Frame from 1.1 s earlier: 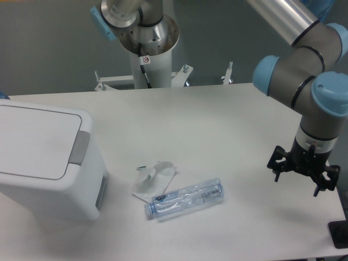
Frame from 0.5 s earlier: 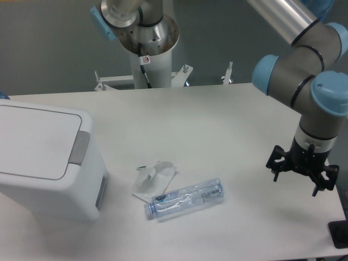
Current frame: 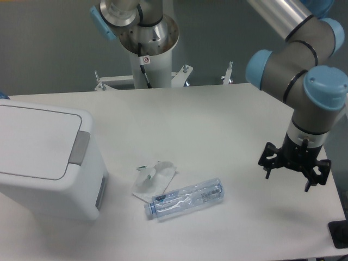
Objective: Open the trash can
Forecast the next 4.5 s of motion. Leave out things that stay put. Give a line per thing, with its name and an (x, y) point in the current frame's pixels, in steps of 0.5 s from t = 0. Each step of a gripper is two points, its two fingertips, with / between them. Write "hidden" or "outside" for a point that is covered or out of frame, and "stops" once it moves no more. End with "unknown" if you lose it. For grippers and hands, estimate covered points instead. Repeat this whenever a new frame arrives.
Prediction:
gripper: (306, 188)/(270, 176) (289, 185)/(253, 177) (243, 167)/(204, 159) (168, 159)/(127, 149) (127, 159)/(86, 148) (123, 160)/(81, 148) (125, 163)/(84, 152) (125, 163)/(85, 152) (135, 162)/(94, 152) (208, 173)/(168, 166)

